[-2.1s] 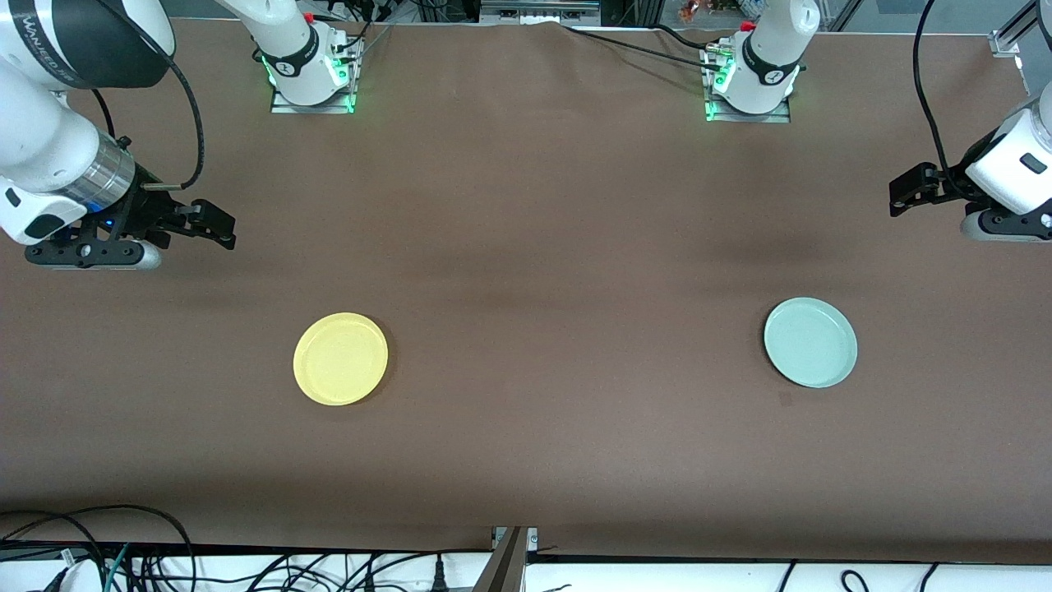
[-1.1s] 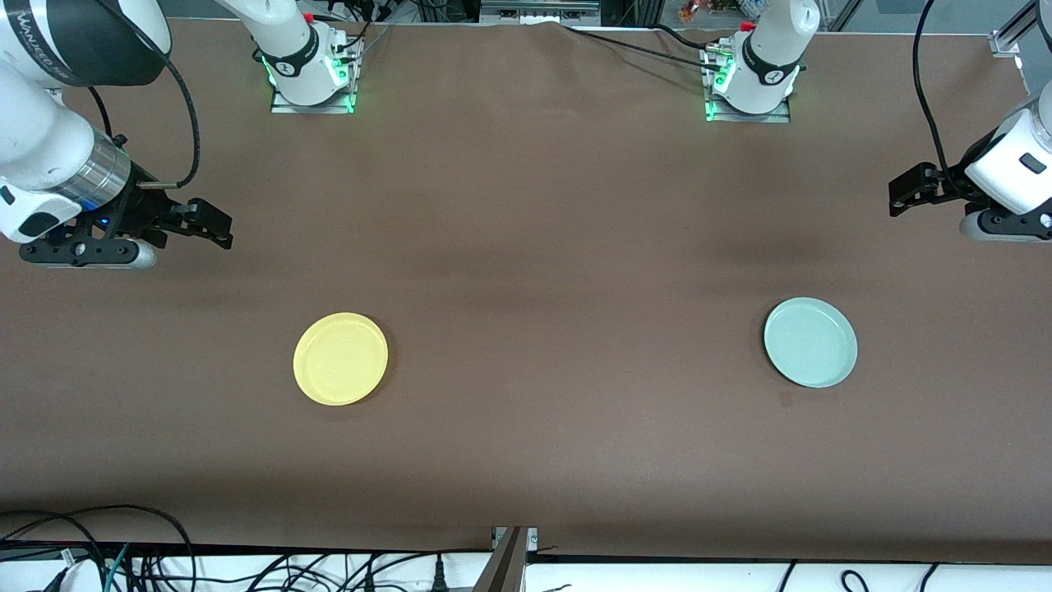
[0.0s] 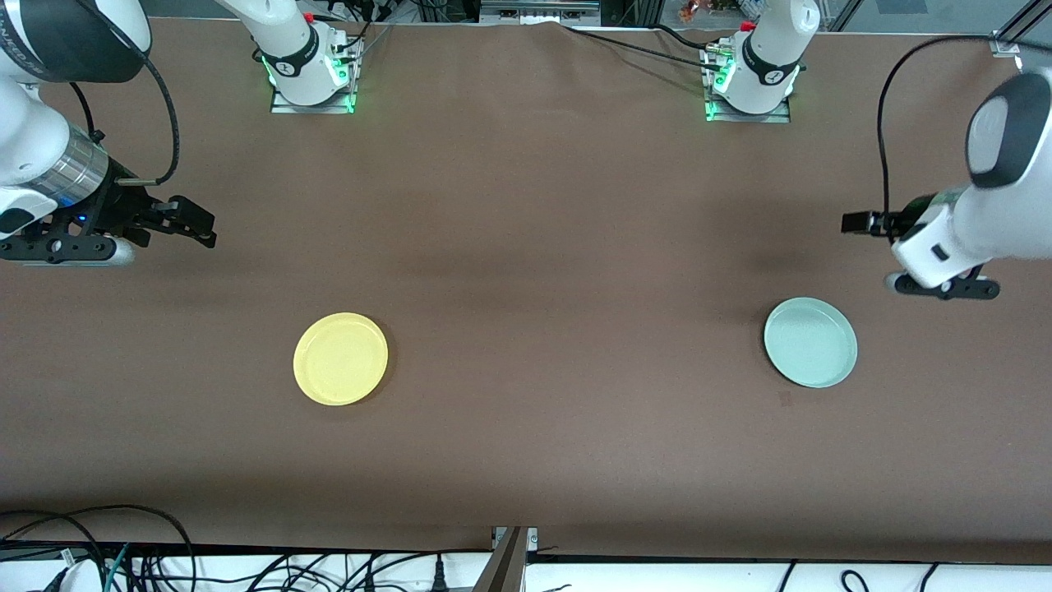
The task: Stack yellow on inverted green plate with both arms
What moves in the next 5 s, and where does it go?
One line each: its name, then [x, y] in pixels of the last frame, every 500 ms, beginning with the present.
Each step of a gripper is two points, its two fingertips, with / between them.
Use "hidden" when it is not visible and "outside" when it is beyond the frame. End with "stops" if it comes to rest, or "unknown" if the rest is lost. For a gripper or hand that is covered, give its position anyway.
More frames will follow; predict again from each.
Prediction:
pale green plate: [810, 342] [810, 342] [810, 342] [810, 342] [804, 336] [792, 323] [777, 314] [752, 307] [694, 303] [679, 303] [663, 304]
robot's left gripper: [847, 227]/[905, 230] [847, 299]/[898, 312] [839, 331]/[880, 355] [825, 336]/[862, 363] [827, 344]/[847, 359] [833, 355]/[834, 356] [816, 347]/[817, 348] [780, 333]/[782, 334] [715, 306]/[716, 307] [696, 314]/[697, 314] [673, 306]/[674, 307]
robot's right gripper: [149, 242]/[210, 243] [152, 243]/[212, 244] [158, 248]/[217, 248] [170, 263]/[227, 260] [212, 303]/[263, 301] [241, 347]/[288, 344] [265, 365]/[308, 363] [281, 370]/[313, 369] [290, 366]/[305, 366] [292, 365]/[294, 365] [282, 362]/[283, 362]

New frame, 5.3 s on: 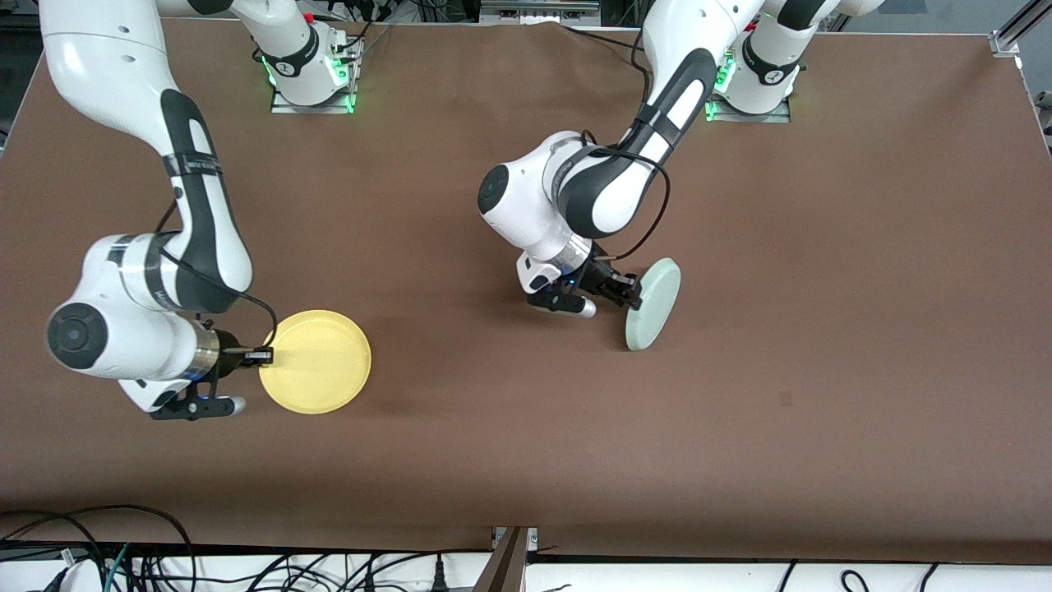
yellow plate: [316, 362] [314, 366] [318, 365] [349, 361] [454, 332] [581, 284] [635, 242] [623, 264] [618, 273] stops
pale green plate: [653, 304] [630, 287] [619, 278] stops
robot's left gripper: [624, 301]/[637, 303] [570, 312]/[617, 313] [577, 332]/[626, 330] [730, 336]/[789, 332] [865, 289]/[932, 298] [924, 223]/[1001, 235] [916, 203]/[989, 210] [905, 191]/[975, 200] stops
robot's right gripper: [262, 362]/[263, 362] [260, 366]/[261, 366] [264, 365]/[266, 365] [291, 361]/[292, 361] [396, 330]/[397, 330] [542, 271]/[544, 271] [591, 232]/[592, 232] [578, 254]/[580, 254] [566, 266]/[584, 269] [470, 285]/[518, 297] [293, 246]/[349, 255]

